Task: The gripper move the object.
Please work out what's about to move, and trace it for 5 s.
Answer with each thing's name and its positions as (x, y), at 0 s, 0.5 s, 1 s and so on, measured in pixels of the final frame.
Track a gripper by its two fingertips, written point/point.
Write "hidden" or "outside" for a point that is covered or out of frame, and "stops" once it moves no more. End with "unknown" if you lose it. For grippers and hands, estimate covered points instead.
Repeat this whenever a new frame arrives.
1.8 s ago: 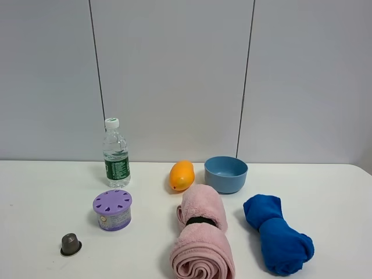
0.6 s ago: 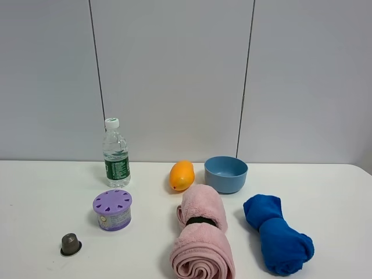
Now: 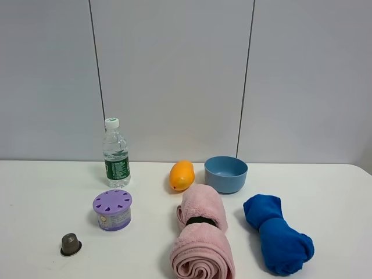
black robot gripper: outside outside (49, 176)/(46, 174) (72, 194)/(69, 193) (88, 220)/(63, 205) (82, 230)/(41, 205) (77, 235)/(36, 212) (80, 244)/(39, 222) (84, 251)/(43, 228) (84, 256)/(44, 233) (83, 259)/(46, 238)

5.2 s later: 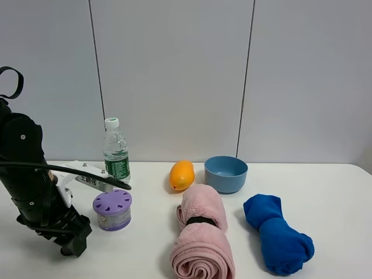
dark metallic coffee capsule: (71, 245) (68, 242) (58, 226) (66, 185) (101, 168) (127, 171) (139, 179) (143, 186) (146, 192) (148, 196) (150, 196)
black robot gripper: (78, 256)/(50, 240) (71, 251)/(58, 244) (60, 234)/(49, 228) (69, 193)/(57, 187) (104, 175)/(93, 170) (130, 177)/(120, 172) (141, 185)/(132, 180) (145, 192)/(137, 186) (147, 198)/(140, 192) (150, 202)/(142, 196) (154, 203)/(142, 194)

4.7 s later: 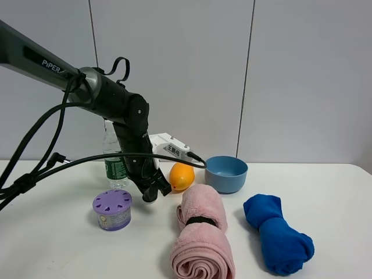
black robot gripper: (151, 202)/(144, 195) (156, 204)/(141, 193) (158, 209)/(138, 191) (160, 201)/(136, 181) (167, 165)/(137, 147) (174, 121)/(137, 106) (177, 60)/(135, 48) (160, 36)/(115, 27) (71, 4)/(26, 0) outside outside

